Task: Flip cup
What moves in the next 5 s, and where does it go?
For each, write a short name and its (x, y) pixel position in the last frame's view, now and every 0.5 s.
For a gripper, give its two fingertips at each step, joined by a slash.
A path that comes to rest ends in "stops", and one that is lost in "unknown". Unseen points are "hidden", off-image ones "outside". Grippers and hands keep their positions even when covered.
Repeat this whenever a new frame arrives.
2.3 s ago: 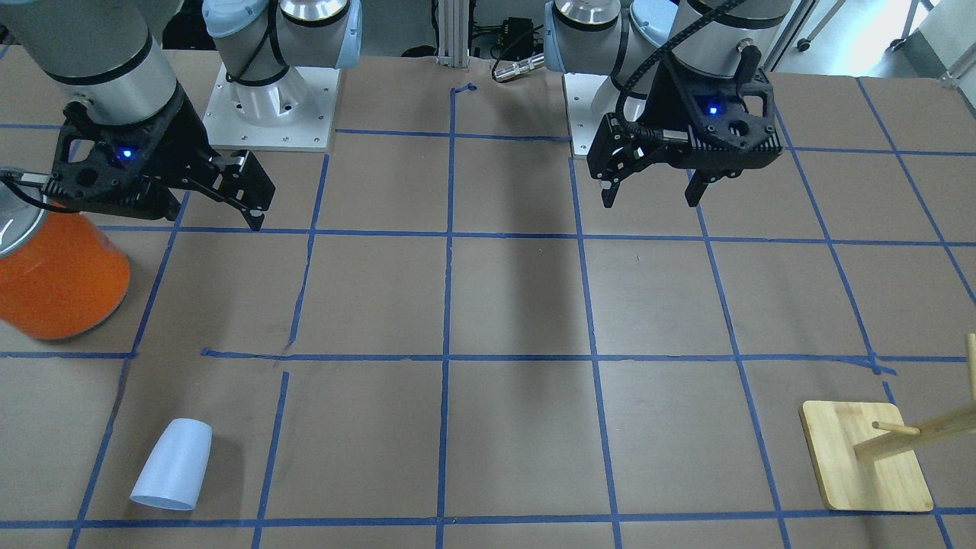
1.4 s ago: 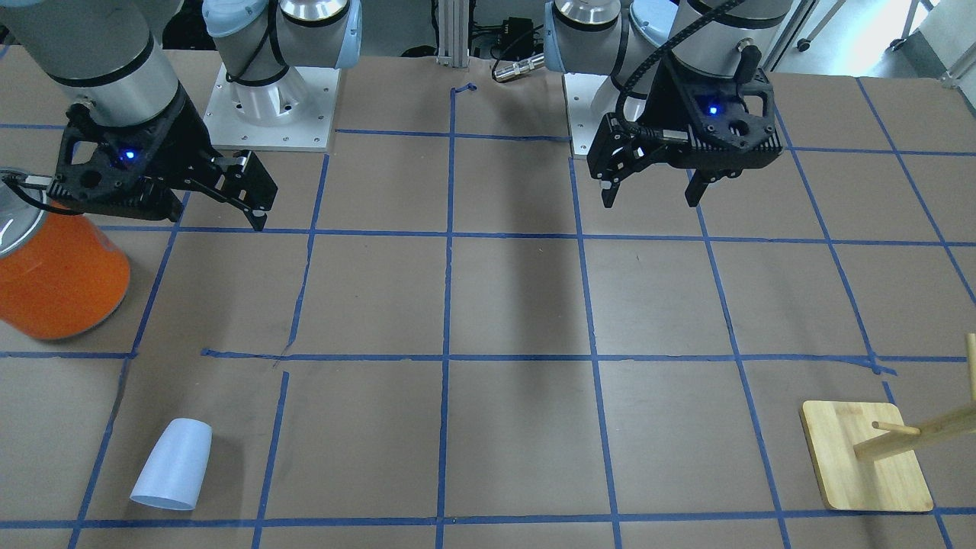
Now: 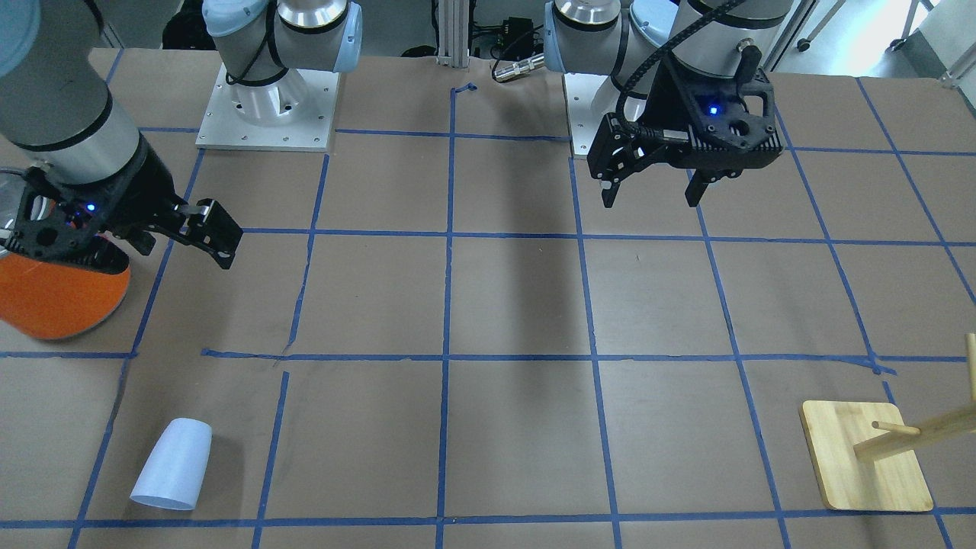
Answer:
light blue cup: (172, 465) (172, 465) (172, 465) (172, 465) (172, 465) (172, 465) (224, 459) (288, 451) (352, 441) (416, 414) (479, 387)
robot's right gripper: (227, 263)/(153, 250) (187, 344)/(113, 331) (205, 404)/(137, 392) (211, 434)/(148, 422) (208, 455)/(148, 442) (205, 468)/(146, 455) (197, 467)/(144, 460) (249, 447)/(189, 458) (367, 409)/(319, 440) (420, 389)/(399, 435) (475, 370)/(477, 414)

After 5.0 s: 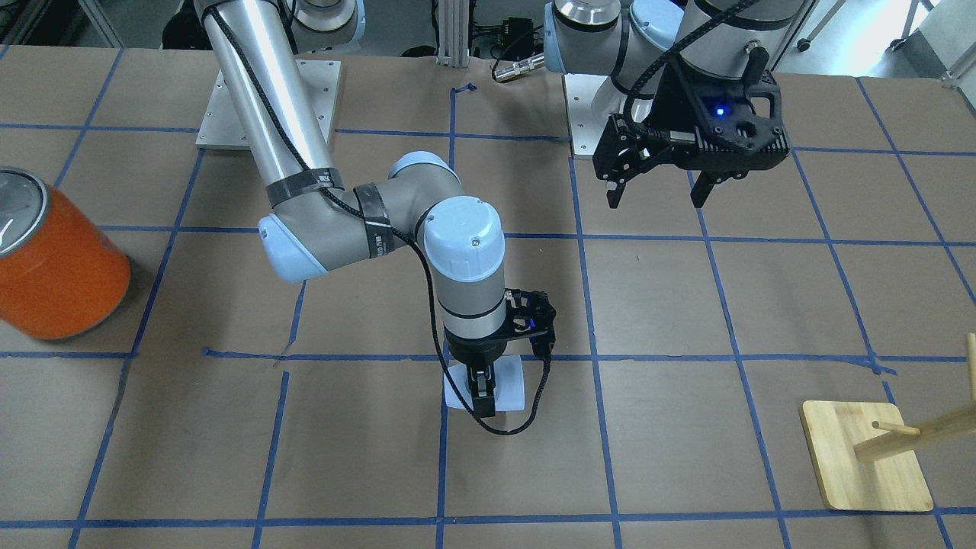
light blue cup: (485, 384) (496, 377) (503, 370) stops
robot's left gripper: (690, 205)/(614, 206) (690, 205)/(614, 206) (690, 205)/(613, 206) (689, 205)/(613, 206) (689, 205)/(613, 206) (688, 204)/(612, 205) (700, 209)/(625, 208) (694, 217)/(622, 211) (659, 247)/(595, 235) (609, 313)/(560, 298) (568, 351)/(529, 338)
robot's right gripper: (479, 368)/(481, 411) (493, 357)/(500, 399) (497, 355)/(505, 396) (496, 349)/(503, 391) (499, 342)/(508, 392) (491, 339)/(479, 390) (418, 333)/(360, 363) (330, 315)/(258, 314) (268, 291)/(198, 279) (245, 239)/(173, 225) (246, 212)/(173, 198)

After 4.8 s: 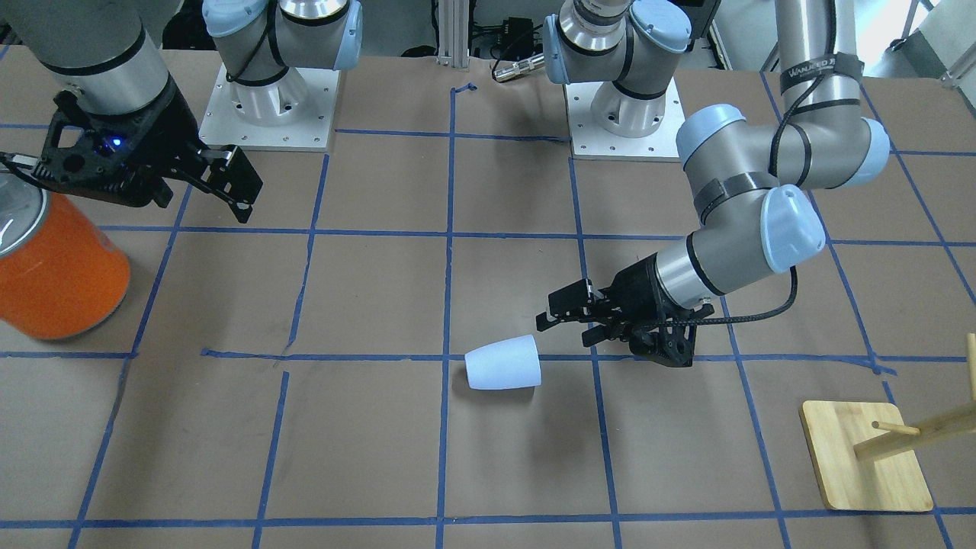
light blue cup: (503, 364) (503, 364) (503, 365) (500, 366) (515, 371) (550, 382) (585, 393) (620, 411) (655, 430) (690, 449) (701, 453)
robot's left gripper: (584, 337)/(541, 322) (556, 366)/(519, 353) (536, 367)/(504, 355) (518, 362)/(493, 352) (503, 360)/(497, 357) (503, 358)/(501, 358) (552, 378)/(550, 378) (620, 402)/(616, 402) (662, 440)/(658, 440) (680, 445)/(677, 444) (684, 440)/(679, 439)

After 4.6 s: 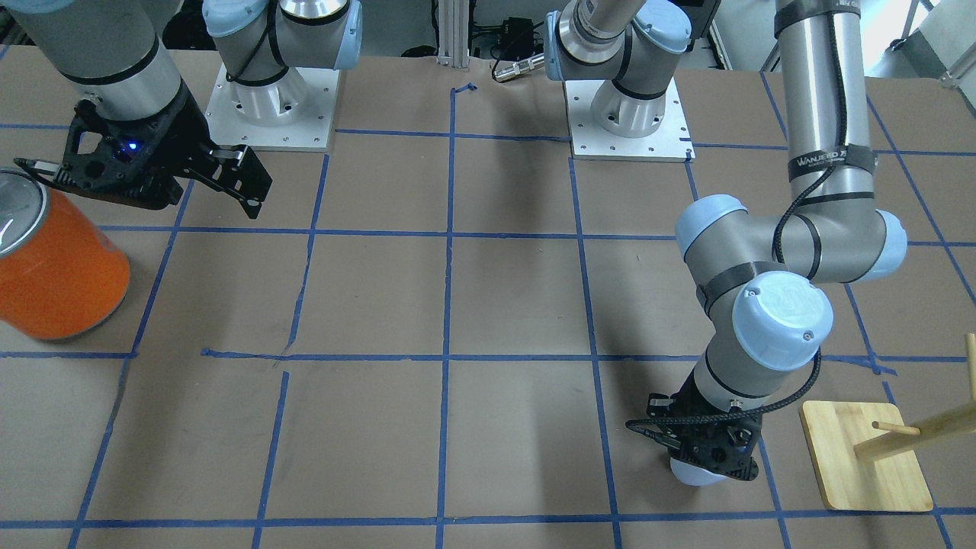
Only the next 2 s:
robot's left gripper: (683, 444)/(679, 443) (691, 440)/(675, 435) (716, 401)/(660, 387) (702, 294)/(636, 289) (704, 203)/(632, 206)

